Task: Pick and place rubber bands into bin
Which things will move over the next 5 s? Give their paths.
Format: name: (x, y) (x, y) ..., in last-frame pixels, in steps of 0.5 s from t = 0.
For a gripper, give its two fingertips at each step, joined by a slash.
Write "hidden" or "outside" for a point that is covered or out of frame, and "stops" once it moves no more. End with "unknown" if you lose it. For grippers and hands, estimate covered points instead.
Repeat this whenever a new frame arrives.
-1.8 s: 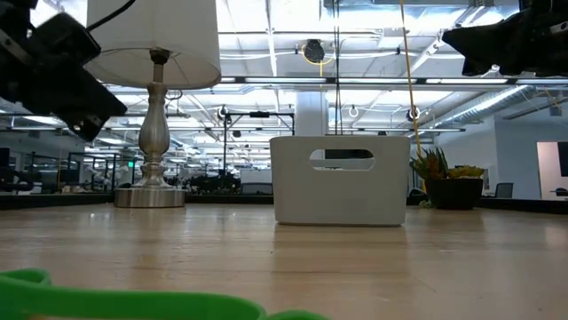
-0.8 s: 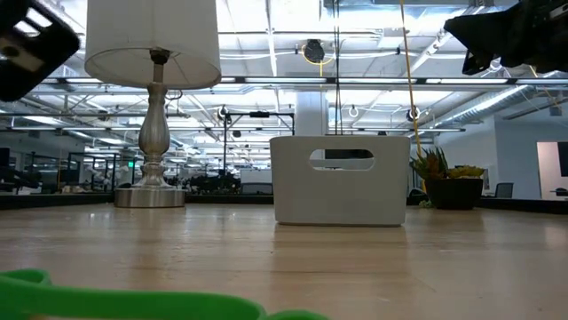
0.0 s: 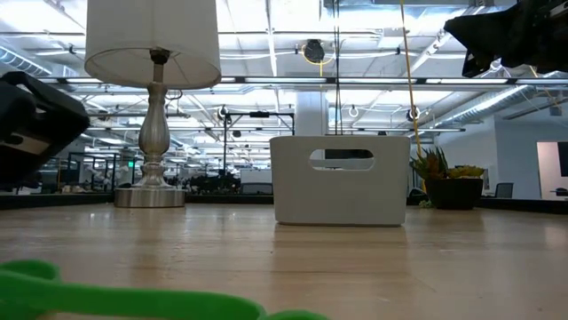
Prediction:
green rubber band: (18, 277) (22, 267) (35, 229) (122, 58) (176, 107) (291, 103) hidden hidden hidden hidden hidden
robot's left gripper: outside outside outside (93, 22)/(92, 22) (150, 89)/(150, 88) (273, 82)/(272, 82) (316, 122)/(316, 121) (311, 101)/(313, 92) outside (172, 1)/(172, 1) (144, 41)/(143, 41)

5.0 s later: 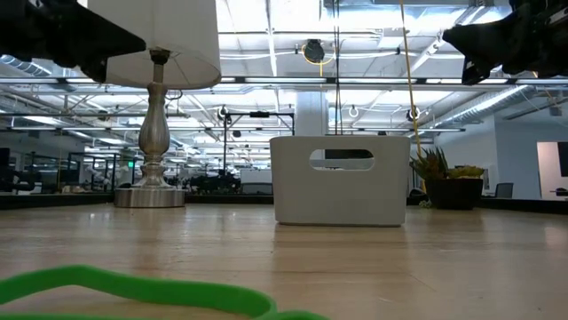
green rubber band: (129, 299) (129, 299) (129, 299) (129, 299) (129, 299) (129, 299) (129, 299) (129, 299) (125, 292) (111, 302) hidden
robot's left gripper: (144, 41)/(143, 41) (137, 31)/(137, 31) (123, 40)/(123, 40) (114, 74)/(111, 72) (110, 90)/(107, 89) (107, 104)/(104, 103) (108, 99)/(105, 98) (108, 98)/(105, 97) (108, 99)/(105, 98) (107, 103)/(104, 102) (106, 105)/(103, 104)
robot's right gripper: (445, 38)/(445, 38) (445, 39)/(445, 39) (445, 39)/(445, 39) (446, 16)/(446, 16) outside outside (141, 105)/(151, 129) (160, 152)/(165, 161) (101, 241)/(127, 226) (108, 141)/(108, 142) outside

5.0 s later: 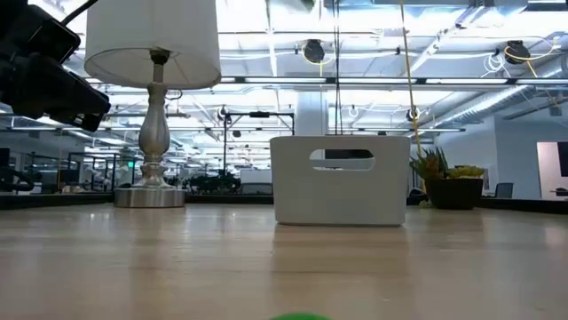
green rubber band: hidden (300, 102) (348, 156) hidden hidden hidden hidden hidden hidden hidden hidden
green rubber band: (299, 316) (299, 316) (299, 316) (299, 316) (299, 316) (299, 316) (299, 316) (299, 316) (299, 316) (299, 316) (307, 194)
robot's left gripper: (106, 105)/(103, 104) (105, 110)/(102, 109) (104, 116)/(101, 115) (107, 111)/(104, 109) (105, 115)/(102, 113) (105, 115)/(102, 114) (103, 120)/(100, 118) (102, 124)/(99, 123) (101, 126)/(98, 125) (100, 129)/(97, 128) (100, 131)/(97, 129)
robot's right gripper: outside (281, 77)/(281, 77) (319, 113)/(319, 113) (316, 108)/(319, 110) outside outside outside outside/(412, 74) outside/(413, 219) outside/(425, 306) (390, 105)/(389, 105)

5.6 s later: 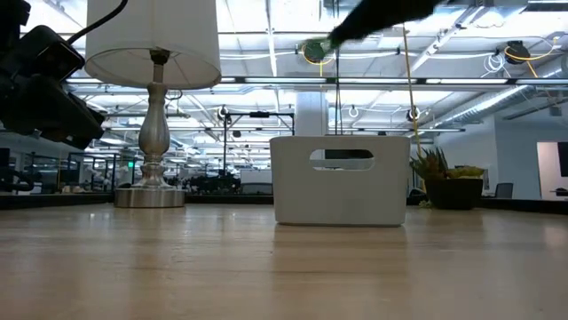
robot's left gripper: (99, 132)/(96, 131) (99, 135)/(96, 134) (100, 135)/(97, 134) (128, 84)/(128, 84) (126, 62)/(126, 62) (115, 35)/(115, 35) (114, 49)/(114, 49) (120, 64)/(120, 64) (119, 74)/(119, 74) (126, 84)/(123, 83) (125, 84)/(124, 83)
robot's right gripper: (325, 37)/(325, 37) (320, 96)/(319, 98) (326, 63)/(321, 71) outside (427, 17)/(427, 17) (432, 43)/(432, 43) (431, 50)/(431, 50) (428, 70)/(428, 70) stops

